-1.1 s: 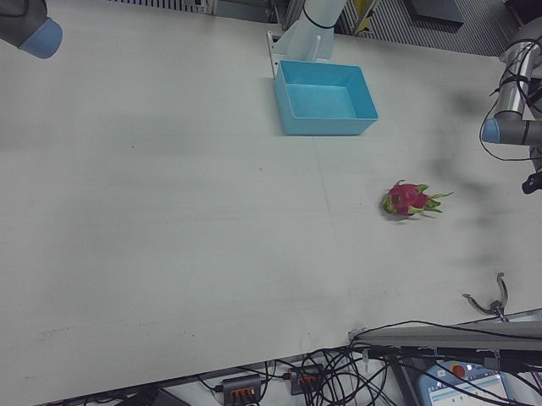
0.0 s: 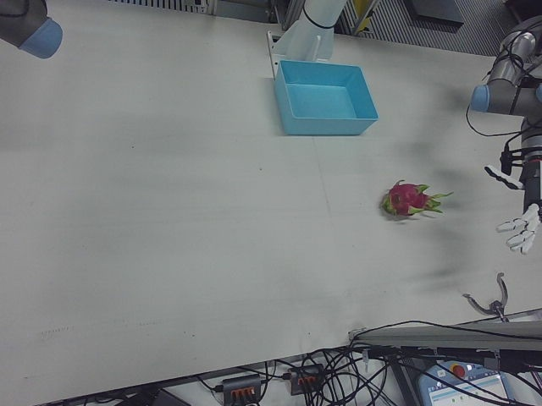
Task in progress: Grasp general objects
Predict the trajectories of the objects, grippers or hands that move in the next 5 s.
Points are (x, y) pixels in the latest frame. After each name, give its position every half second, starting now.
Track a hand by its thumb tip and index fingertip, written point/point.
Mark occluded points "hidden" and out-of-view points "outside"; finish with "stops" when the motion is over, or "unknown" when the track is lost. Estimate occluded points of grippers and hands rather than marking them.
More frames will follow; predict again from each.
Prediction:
pink dragon fruit: (409, 200) (409, 200) (409, 200) (409, 200) (409, 200) (407, 199) (404, 196) (401, 193) (399, 189) (400, 177) (407, 156)
white five-fingered robot hand: (486, 167)/(497, 229) (456, 173)/(470, 227) (426, 178)/(442, 225) (400, 183)/(418, 223) (399, 183)/(416, 224) (398, 183)/(414, 223) (396, 180)/(413, 217) (394, 178)/(411, 210) (392, 174)/(409, 203) (395, 162)/(407, 191) (404, 139)/(410, 174)

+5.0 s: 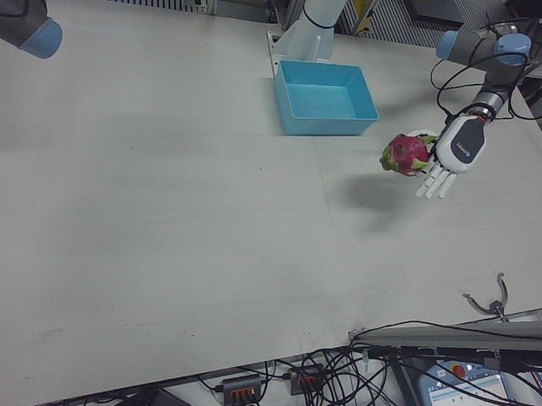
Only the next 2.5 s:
pink dragon fruit: (407, 155) (391, 123) (374, 92) (354, 67) (336, 61) (329, 65)
white five-fingered robot hand: (405, 138)/(410, 173) (393, 108)/(390, 142) (381, 79)/(370, 110) (363, 56)/(348, 86) (347, 52)/(330, 82) (342, 56)/(324, 86)

